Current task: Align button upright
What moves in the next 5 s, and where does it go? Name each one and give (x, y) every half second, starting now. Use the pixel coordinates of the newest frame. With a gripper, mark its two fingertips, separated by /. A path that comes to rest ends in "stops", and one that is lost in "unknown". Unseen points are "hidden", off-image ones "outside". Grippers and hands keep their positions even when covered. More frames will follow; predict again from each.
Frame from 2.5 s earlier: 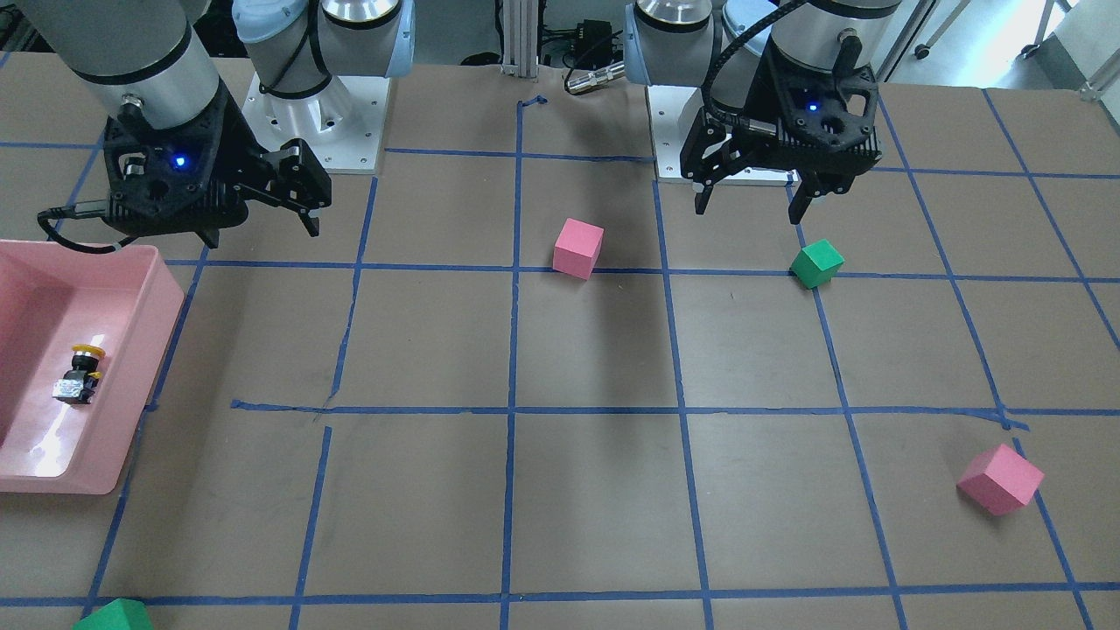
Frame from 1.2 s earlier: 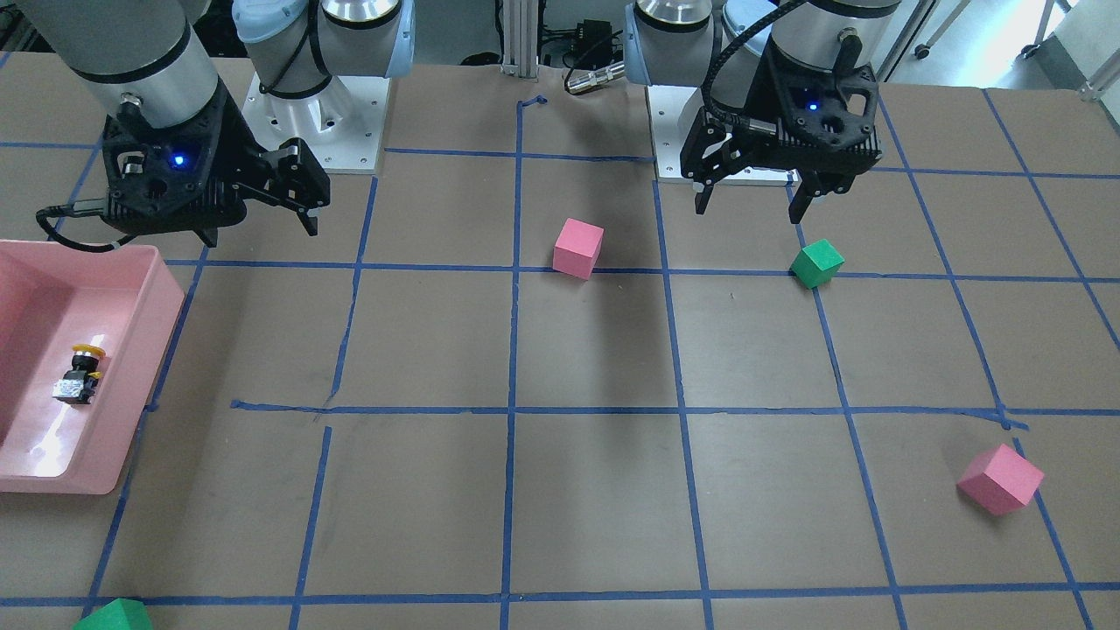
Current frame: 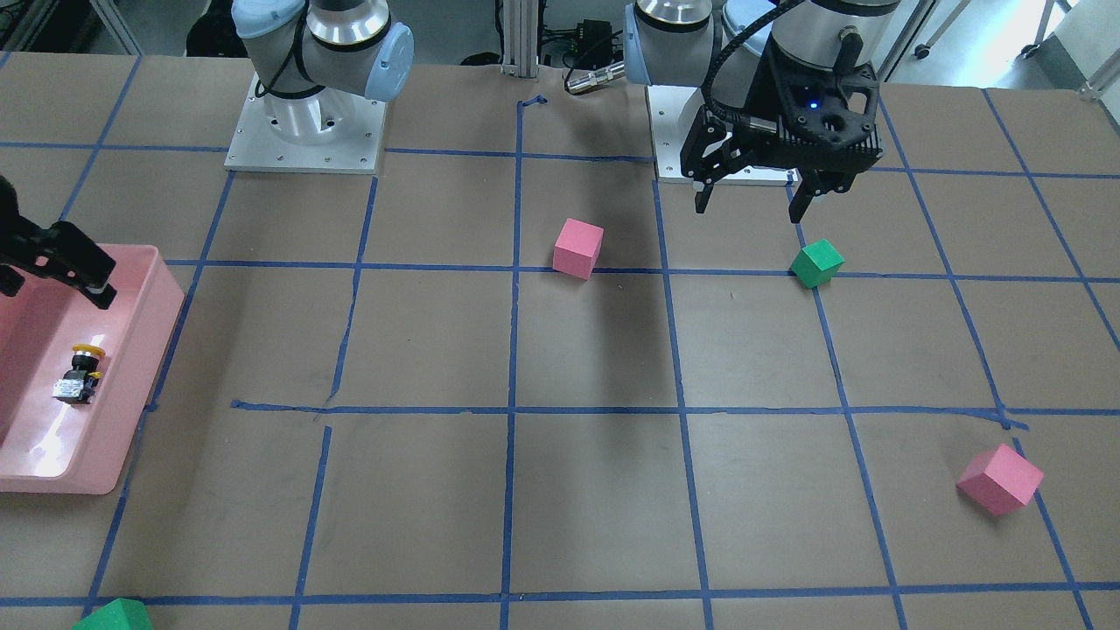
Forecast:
yellow-capped black push button: (79, 374) (79, 374) (79, 374) (80, 374) (83, 374) (84, 374) (75, 372) (57, 366) (45, 362) hidden hidden
robot's right gripper: (109, 300)/(23, 288) (27, 345)/outside (63, 380)/outside (100, 383)/(35, 365) (85, 376)/(21, 358) (83, 373)/(20, 356) (99, 381)/(39, 365) (88, 381)/(56, 372) (25, 355)/outside outside (160, 407)/(126, 402)

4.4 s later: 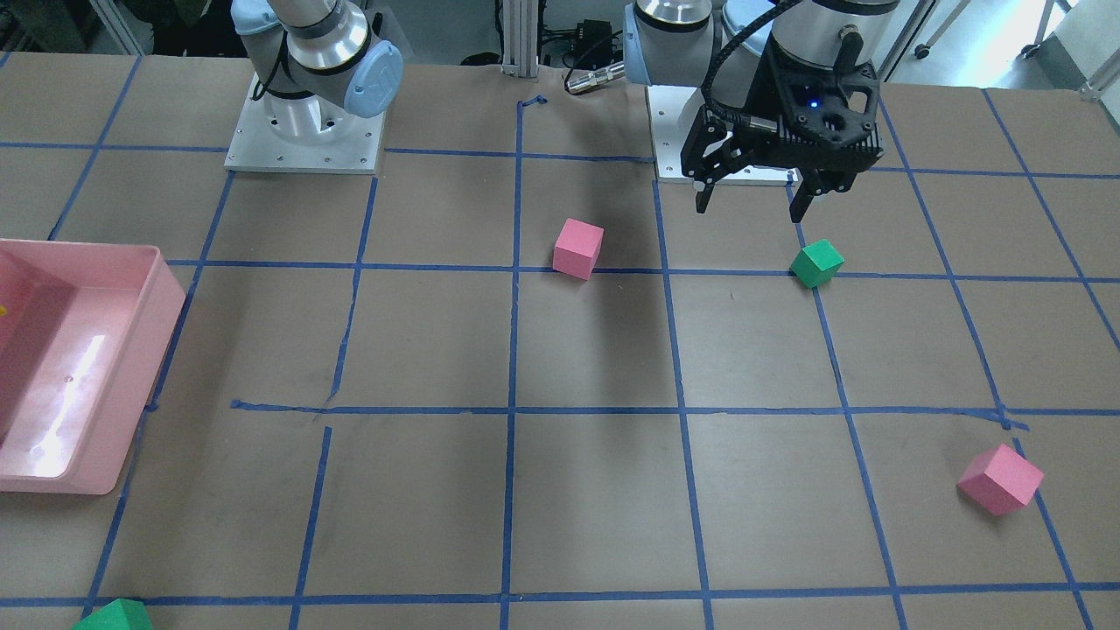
yellow-capped black push button: hidden hidden (280, 446) hidden hidden hidden hidden (525, 474) stops
robot's left gripper: (791, 220)/(705, 212) (790, 219)/(705, 211) (790, 219)/(705, 211) (791, 218)/(705, 211) (792, 228)/(706, 220) (792, 253)/(705, 245) (790, 285)/(701, 277) (747, 320)/(664, 312) (709, 333)/(636, 327) (696, 345)/(626, 338) (658, 351)/(591, 344)
robot's right gripper: outside (113, 393)/(80, 388) (318, 437)/(285, 437) (470, 449)/(441, 453) (527, 469)/(500, 475) (539, 472)/(512, 478) (548, 460)/(502, 469) (526, 427)/(454, 441) (362, 373)/(277, 390) (312, 332)/(223, 352) (314, 327)/(226, 347)

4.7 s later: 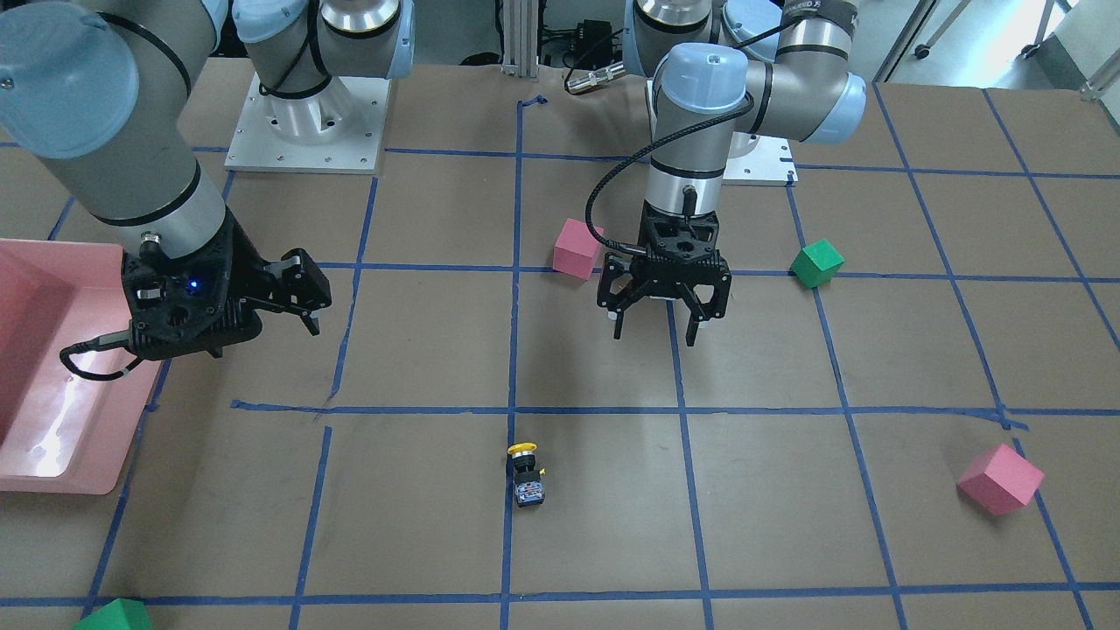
yellow-capped black push button: (525, 474) (525, 474) (525, 474) (525, 474) (527, 474) (529, 474) (527, 451) (522, 405) (517, 389) (512, 392) (507, 396)
robot's left gripper: (688, 345)/(621, 339) (642, 356)/(576, 349) (606, 381)/(549, 375) (573, 409)/(509, 404) (551, 444)/(487, 440) (557, 458)/(496, 457) (554, 464)/(501, 464) (542, 467)/(512, 468) (539, 462)/(509, 462) (533, 433)/(502, 432) (530, 373)/(500, 372)
robot's right gripper: (312, 329)/(223, 349) (315, 326)/(227, 347) (314, 322)/(225, 343) (307, 290)/(217, 309) (303, 281)/(213, 297) (301, 263)/(208, 275) (304, 257)/(212, 268) (304, 258)/(212, 265) (301, 256)/(208, 263) (309, 256)/(220, 263) (315, 258)/(228, 265)

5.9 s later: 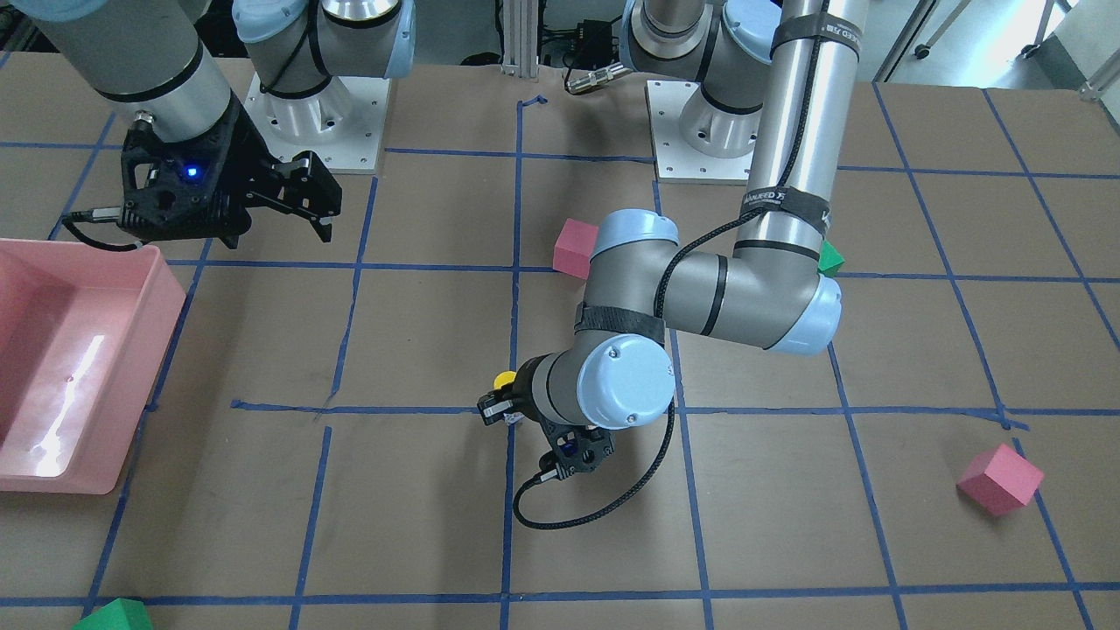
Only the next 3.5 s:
robot's left gripper: (520, 387)/(495, 398) (532, 381)/(489, 403) (582, 369)/(520, 391) (678, 313)/(602, 310) (776, 264)/(689, 247) (794, 257)/(703, 239) (787, 250)/(697, 238) (782, 212)/(697, 210)

